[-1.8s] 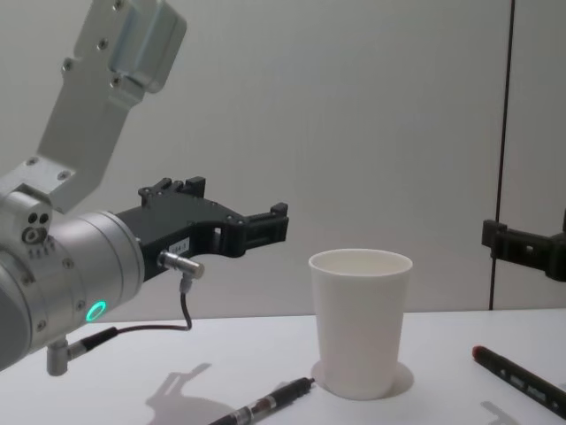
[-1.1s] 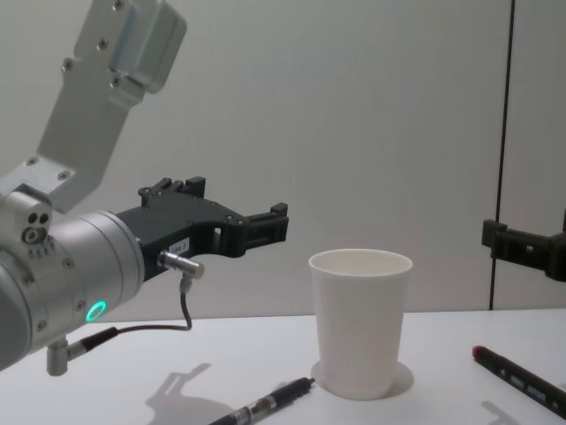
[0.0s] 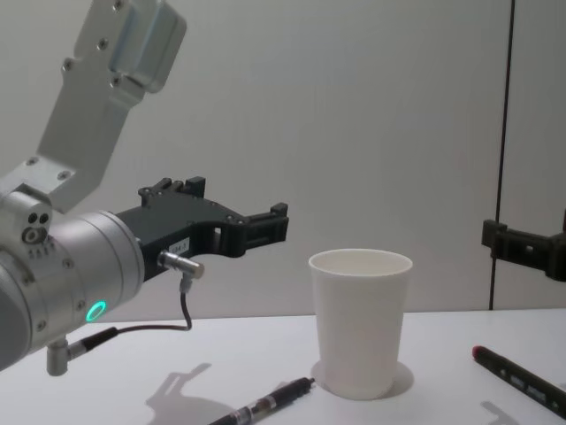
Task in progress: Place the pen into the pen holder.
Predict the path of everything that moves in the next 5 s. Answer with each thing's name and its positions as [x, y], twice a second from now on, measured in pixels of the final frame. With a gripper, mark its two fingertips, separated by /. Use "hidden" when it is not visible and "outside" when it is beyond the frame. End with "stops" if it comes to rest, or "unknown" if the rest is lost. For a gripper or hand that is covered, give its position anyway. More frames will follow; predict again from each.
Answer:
right gripper: [489, 234]/[564, 221] [489, 234]/[564, 221] [487, 243]/[563, 228] [488, 256]/[562, 238] [500, 280]/[564, 262] [498, 289]/[564, 274] [483, 321]/[551, 305] [463, 350]/[526, 334] [443, 368]/[508, 352] [438, 371]/[502, 354] [437, 372]/[498, 356]

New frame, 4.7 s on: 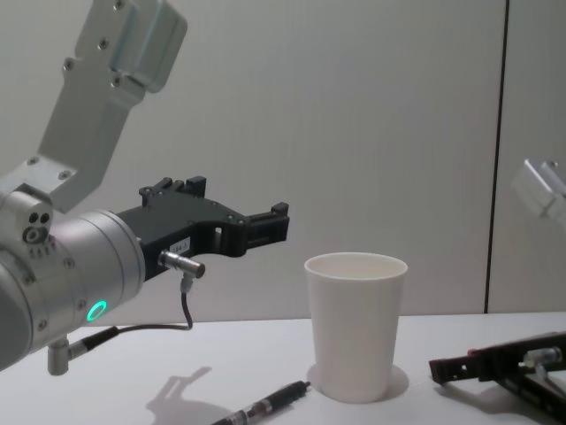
black marker with red ends: [524, 388] [524, 388] [524, 389] [524, 389] [524, 390] [523, 390] [522, 391] [521, 392] [520, 394] [520, 394] [514, 384]
right gripper: [436, 372]/[500, 355] [437, 372]/[497, 357] [438, 373]/[494, 359] [440, 372]/[489, 359] [442, 371]/[484, 361] [445, 370]/[478, 362] [447, 369]/[474, 363] [451, 368]/[471, 364] [455, 368]/[471, 364] [455, 367]/[471, 364] [447, 355]/[462, 351]

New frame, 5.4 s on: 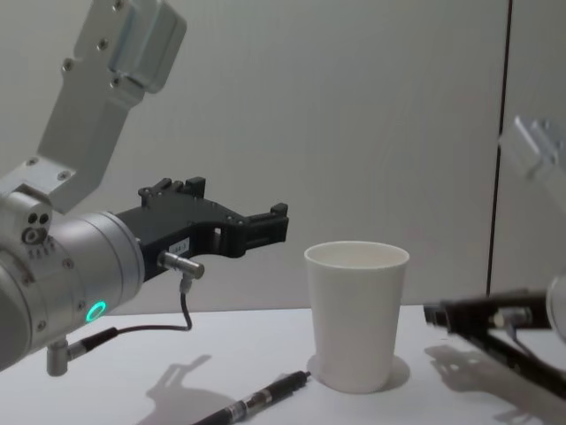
black marker with red ends: [502, 353] [493, 253] [489, 144] [455, 43] [374, 2] [359, 48] [358, 94] [354, 138] [350, 174] [351, 193] [356, 214]
right gripper: [430, 315]/[447, 311] [424, 210]/[443, 206] [430, 95]/[449, 92] [407, 0]/[427, 0] [334, 0]/[354, 0] [318, 0]/[338, 0] [313, 32]/[334, 31] [308, 79]/[328, 78] [302, 116]/[322, 115] [302, 135]/[322, 133] [306, 147]/[330, 144]

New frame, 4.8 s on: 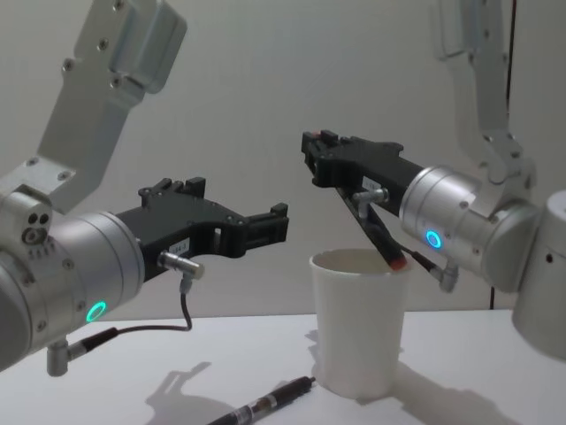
black marker with red ends: [357, 202] [354, 232] [351, 262] [348, 292] [348, 293] [348, 294] [348, 294] [350, 298] [354, 304] [358, 310] [358, 305]
black pen with clear barrel: [260, 407] [260, 407] [260, 407] [260, 407] [260, 407] [260, 407] [260, 407] [263, 411] [267, 416] [272, 422] [271, 417]
left gripper: [197, 188]/[280, 218] [197, 188]/[280, 218] [197, 188]/[280, 218] [197, 188]/[280, 218] [197, 188]/[280, 218] [197, 188]/[280, 218] [197, 188]/[280, 218] [195, 216]/[277, 248] [191, 264]/[272, 297] [187, 312]/[267, 347] [181, 334]/[262, 368]
right gripper: [308, 143]/[327, 142] [302, 151]/[333, 148] [297, 159]/[339, 155] [292, 167]/[345, 161] [289, 163]/[354, 155] [340, 142]/[413, 129] [411, 171]/[484, 154] [451, 248]/[520, 228] [477, 328]/[541, 309] [502, 409]/[562, 389] [509, 420]/[564, 401]

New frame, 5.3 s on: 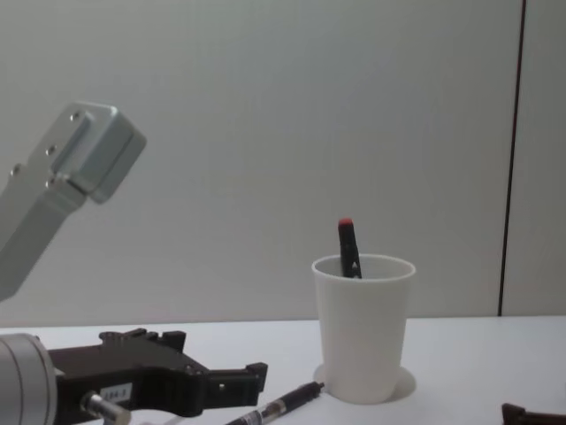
black marker with red ends: [357, 300] [349, 295] [348, 294] [350, 294] stops
left gripper: [176, 343]/[258, 377] [182, 339]/[265, 375] [189, 332]/[272, 369] [197, 324]/[279, 362] [205, 318]/[286, 357] [210, 319]/[291, 360] [213, 315]/[294, 358] [219, 326]/[301, 371] [219, 353]/[300, 402] [202, 372]/[285, 417] [193, 390]/[277, 423]
right gripper: [510, 417]/[564, 398] [515, 330]/[564, 314] [515, 247]/[564, 233] [514, 166]/[564, 154] [512, 120]/[564, 109] [510, 208]/[564, 193] [512, 260]/[564, 246] [517, 252]/[564, 238] [518, 245]/[564, 232] stops

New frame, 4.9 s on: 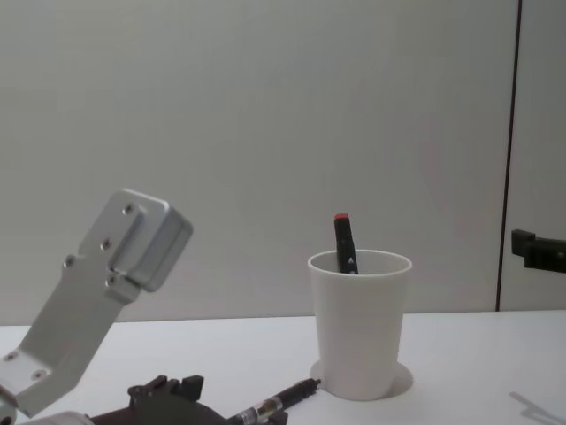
black pen with clear barrel: [266, 409] [266, 409] [266, 409] [266, 409] [266, 409] [266, 409] [263, 410] [258, 410] [246, 394] [229, 366] [211, 338]
left gripper: [194, 388]/[278, 423] [190, 397]/[276, 423] [190, 398]/[275, 423] [190, 399]/[274, 423] [183, 402]/[269, 423] [185, 406]/[271, 423] [196, 410]/[262, 423] [212, 416]/[245, 423] [210, 401]/[230, 409] [197, 374]/[215, 382] [183, 347]/[200, 354]

